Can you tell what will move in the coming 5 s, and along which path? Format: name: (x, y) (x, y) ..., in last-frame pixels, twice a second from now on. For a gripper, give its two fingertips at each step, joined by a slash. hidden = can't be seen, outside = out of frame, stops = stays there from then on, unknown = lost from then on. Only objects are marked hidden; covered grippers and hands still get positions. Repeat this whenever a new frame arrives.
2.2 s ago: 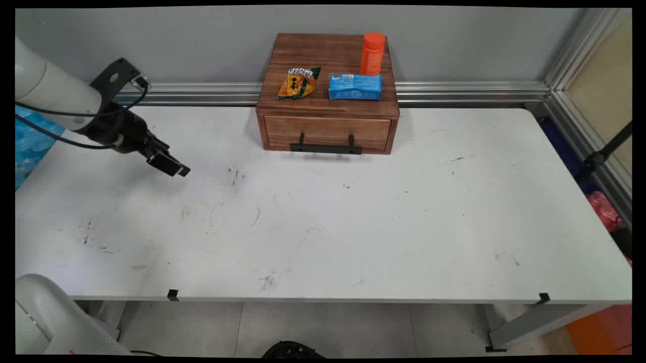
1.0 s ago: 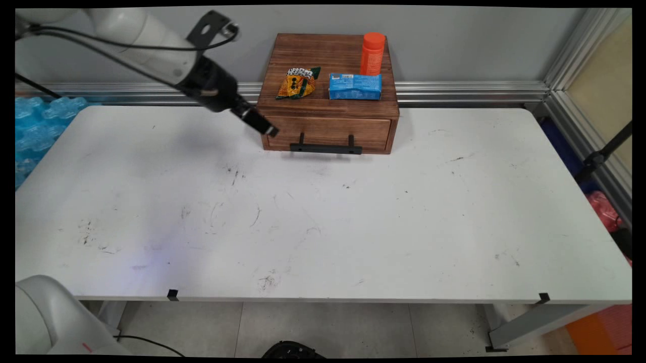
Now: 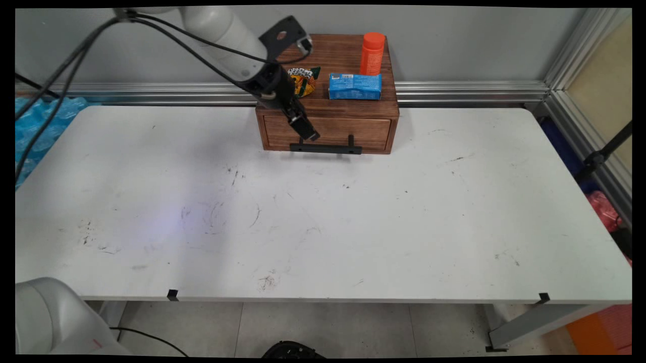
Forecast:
wooden drawer with black handle: (329, 99) (329, 99) (329, 99) (329, 99) (329, 99) (329, 100) (329, 103) (328, 107) (328, 115) (327, 123) (327, 135)
black robot gripper: (309, 138)/(317, 136) (313, 152)/(319, 142) (318, 167)/(322, 148) (322, 173)/(324, 150) (322, 174)/(324, 150) (320, 179)/(322, 152) (319, 185)/(321, 155) (321, 191)/(323, 160) (322, 205)/(323, 171) (323, 218)/(323, 182) (323, 235)/(323, 197)

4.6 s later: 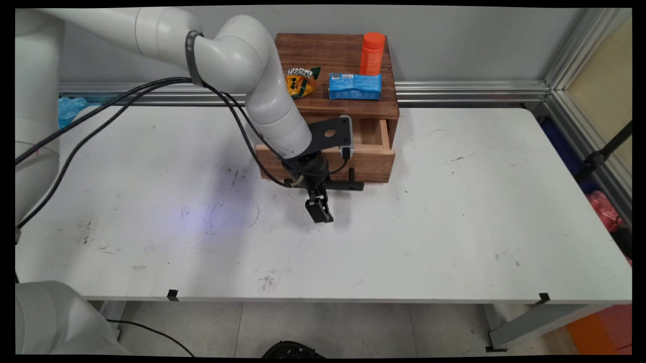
wooden drawer with black handle: (327, 125) (326, 137) (326, 148) (325, 154) stops
black robot gripper: (323, 221)/(323, 185) (322, 239)/(322, 200) (322, 255)/(322, 213) (322, 263)/(322, 220) (321, 260)/(321, 219) (324, 260)/(323, 218) (324, 261)/(323, 219) (321, 264)/(321, 221) (319, 264)/(319, 221) (316, 262)/(317, 220) (314, 262)/(315, 220)

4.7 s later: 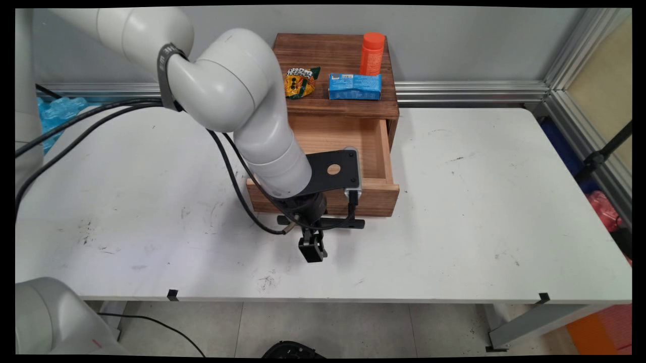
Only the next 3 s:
wooden drawer with black handle: (325, 154) (325, 154) (325, 154) (325, 155) (325, 161) (325, 171) (324, 179)
black robot gripper: (315, 261)/(316, 220) (313, 263)/(315, 221) (311, 265)/(313, 222) (309, 268)/(312, 224) (307, 276)/(310, 231) (300, 291)/(305, 244) (295, 305)/(301, 255)

